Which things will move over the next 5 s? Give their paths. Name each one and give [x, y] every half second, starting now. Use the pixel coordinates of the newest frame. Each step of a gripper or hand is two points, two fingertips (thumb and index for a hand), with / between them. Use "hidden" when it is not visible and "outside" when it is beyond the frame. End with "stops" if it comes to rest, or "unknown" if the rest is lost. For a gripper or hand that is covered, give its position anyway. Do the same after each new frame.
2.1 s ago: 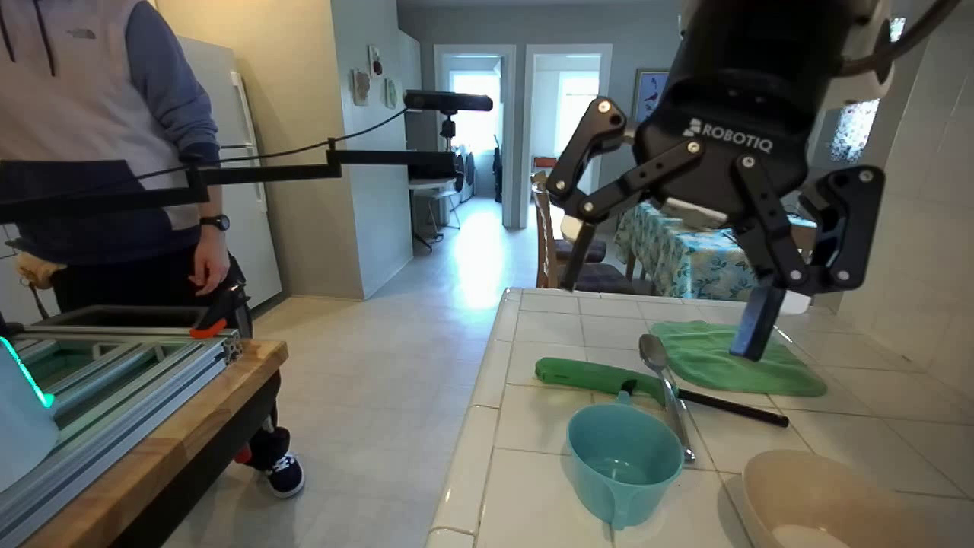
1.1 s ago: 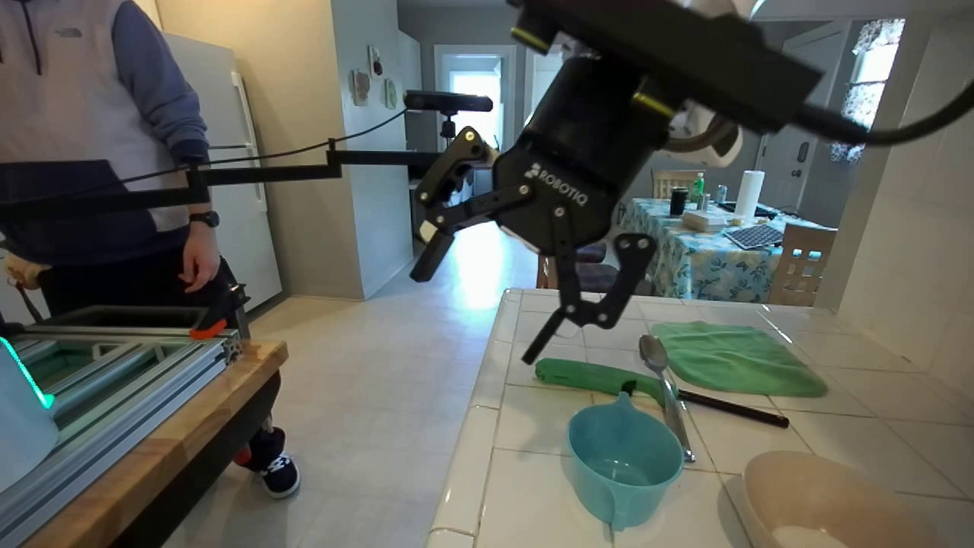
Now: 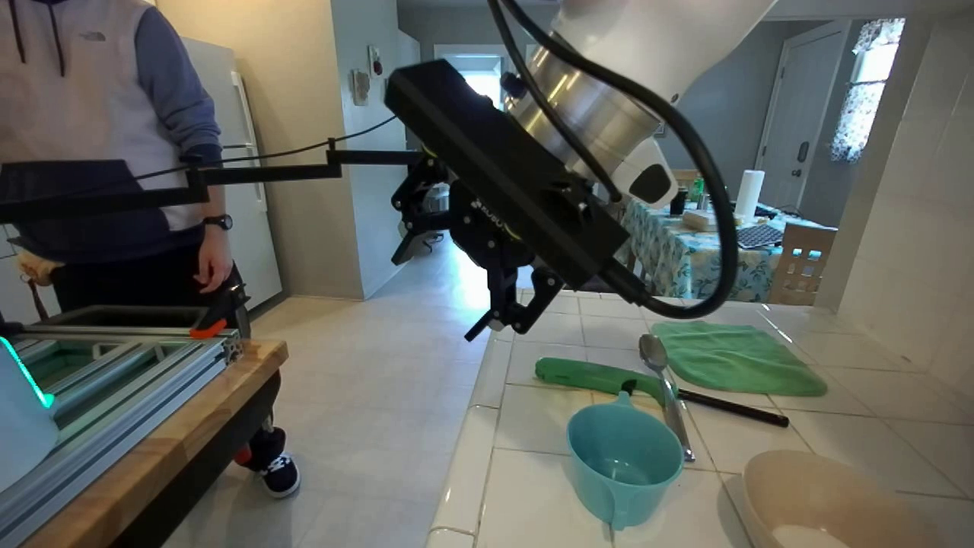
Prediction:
human hand on the right: [198, 280]/[201, 292] [203, 280]/[206, 292] [206, 278]/[209, 291] [207, 277]/[210, 289] [212, 277]/[215, 288] stops
gripper: [468, 332]/[403, 264] [474, 334]/[407, 267] [543, 335]/[473, 288] [578, 327]/[506, 296] [620, 322]/[548, 303] [638, 329]/[566, 312] [676, 329]/[598, 320] [705, 354]/[622, 347] [727, 385]/[642, 375] [721, 412]/[636, 397] [724, 423]/[639, 406]

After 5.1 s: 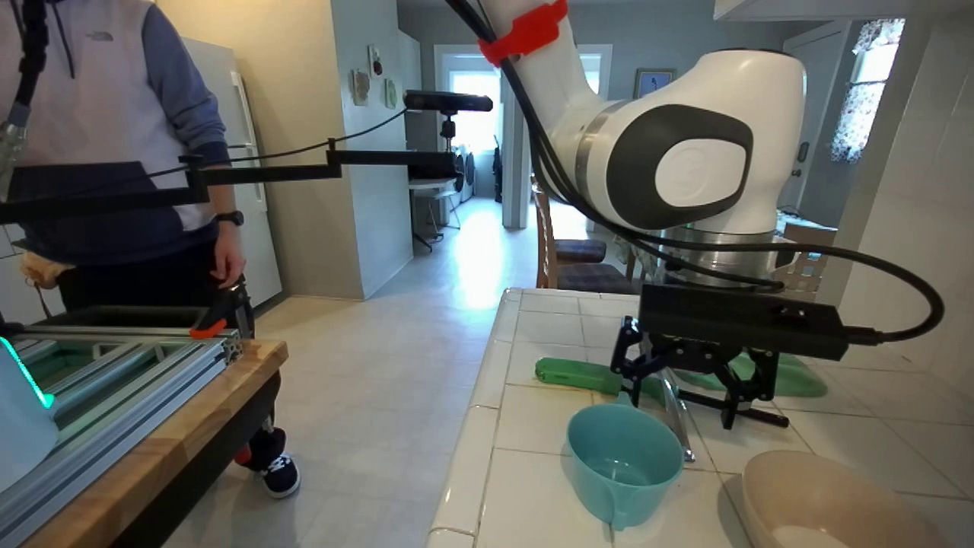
metal spoon: [667, 390] [667, 390] [671, 390] [676, 389] [682, 384] [707, 370] [760, 354] [781, 375] [762, 390] [792, 413] [839, 441]
gripper: [723, 425]/[638, 408] [710, 438]/[633, 421] [690, 435]/[659, 429] [680, 433]/[662, 430] [684, 424]/[667, 421] [716, 403]/[698, 401] [777, 388]/[753, 386] [791, 425]/[763, 418] [746, 440]/[722, 430] [742, 445]/[718, 435] [753, 458]/[727, 446]

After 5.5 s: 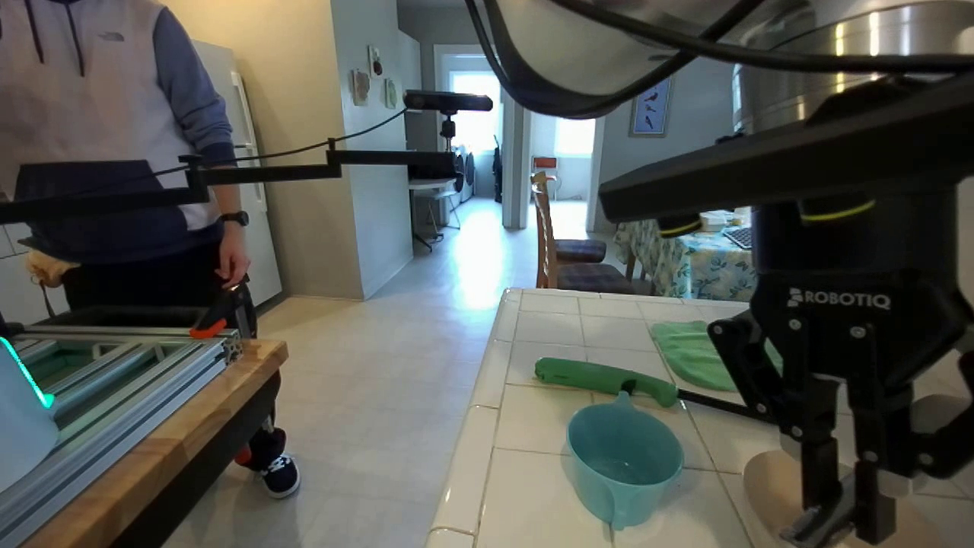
metal spoon: [883, 467] [882, 517] [853, 534] [823, 535] [805, 520] [821, 510] [841, 510] [851, 530] [864, 522] [858, 515] [863, 513]
gripper: [870, 533]/[826, 513] outside outside outside outside [805, 541]/[762, 534] [843, 538]/[794, 534] outside [896, 530]/[842, 529] outside outside

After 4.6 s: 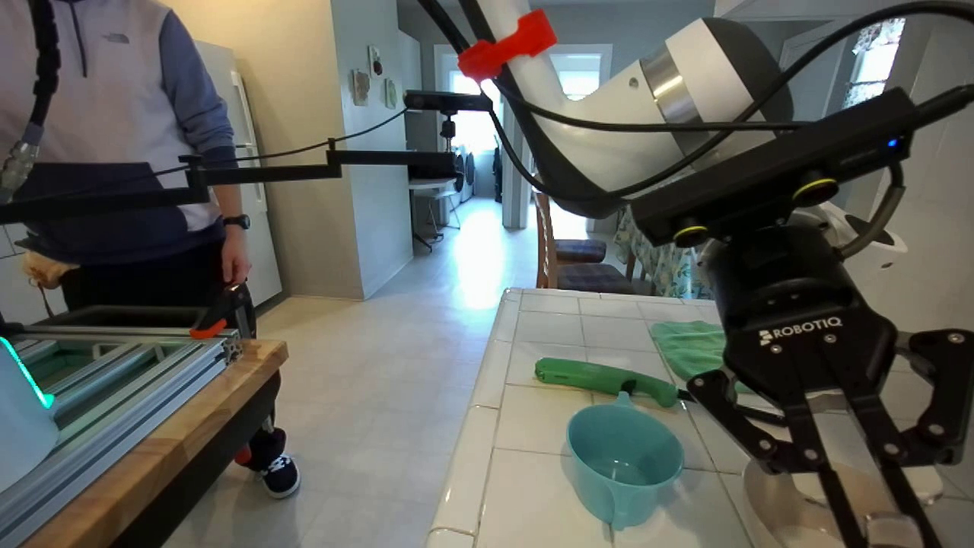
metal spoon: [857, 513] [864, 513] [860, 515] [857, 510] [849, 505] [839, 505] [831, 502] [827, 497] [816, 483] [801, 464] [794, 449]
beige bowl: [842, 515] [842, 515] [842, 515] [830, 504] [816, 493] [807, 486] [799, 479] [797, 475] [791, 460] [782, 438] [777, 422]
gripper: outside outside outside outside outside outside outside outside outside [818, 517]/[791, 511] [811, 492]/[785, 488]

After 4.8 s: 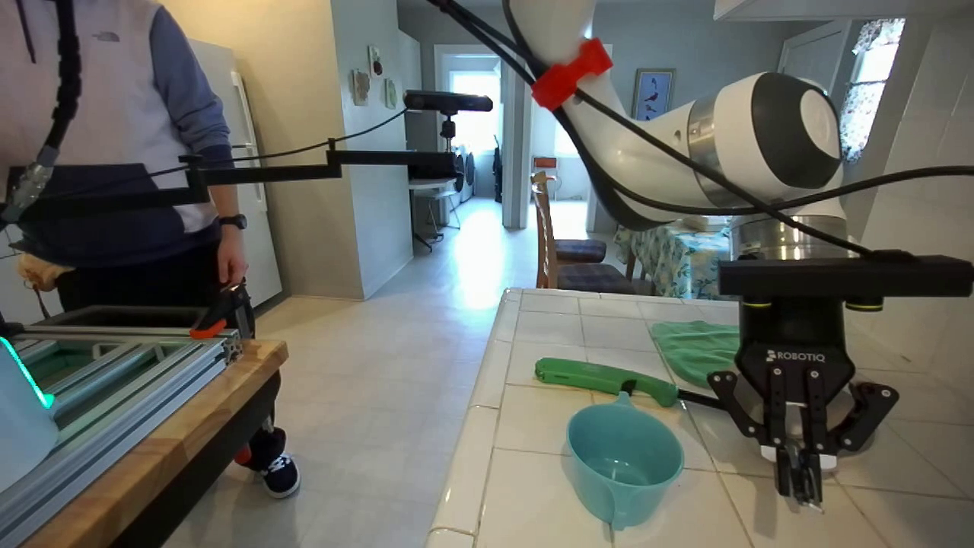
metal spoon: [791, 452] [799, 444] [808, 438] stops
beige bowl: [776, 425] [779, 417] [791, 413] stops
gripper: [811, 499]/[785, 494] [825, 492]/[769, 483] outside/[850, 512] [972, 482]/[789, 449] [902, 477]/[737, 435] [881, 449]/[724, 410] [853, 416]/[715, 386] [844, 398]/[716, 376] [910, 401]/[762, 385] [922, 417]/[772, 399] [951, 458]/[794, 433]

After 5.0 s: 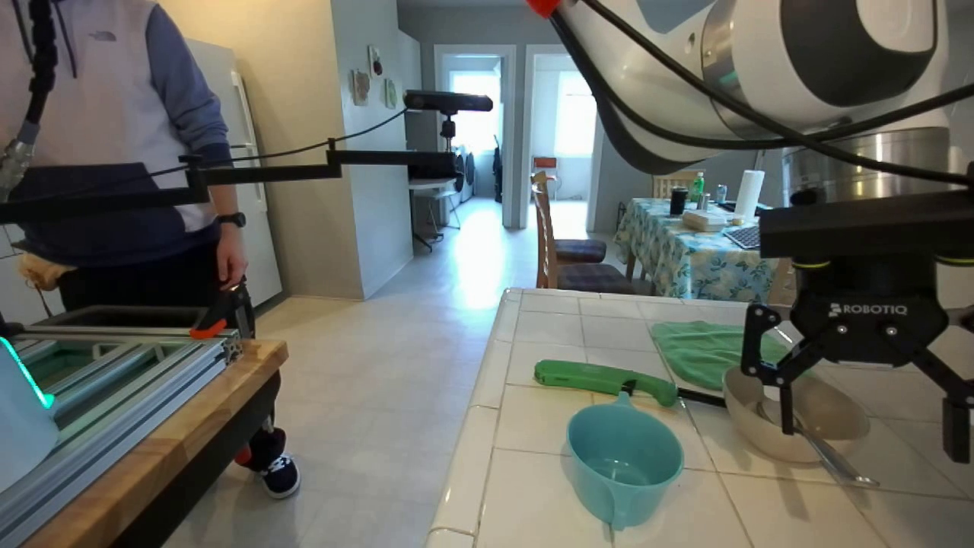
gripper: [951, 458]/[794, 433] [942, 472]/[792, 443] [896, 481]/[819, 464] [858, 486]/[833, 480] [851, 474]/[842, 472] [855, 464]/[846, 462] [853, 468]/[843, 466] [851, 470]/[836, 466] [899, 464]/[798, 443] [904, 428]/[763, 403] [806, 423]/[685, 395]

